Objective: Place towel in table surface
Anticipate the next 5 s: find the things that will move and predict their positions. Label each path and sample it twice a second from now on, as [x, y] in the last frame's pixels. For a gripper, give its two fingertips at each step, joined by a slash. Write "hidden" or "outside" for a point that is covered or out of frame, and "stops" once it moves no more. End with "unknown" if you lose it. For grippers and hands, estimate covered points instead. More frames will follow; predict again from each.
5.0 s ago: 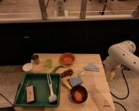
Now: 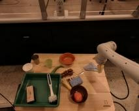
robot gripper: [100, 72]/[94, 59] [99, 73]/[93, 59] [99, 73]/[93, 60] [99, 74]/[92, 60] [99, 74]/[92, 61] [99, 74]/[92, 61] [99, 75]/[91, 62] [98, 75]/[91, 62] [98, 75]/[91, 63] [98, 76]/[90, 63] [98, 76]/[90, 64]

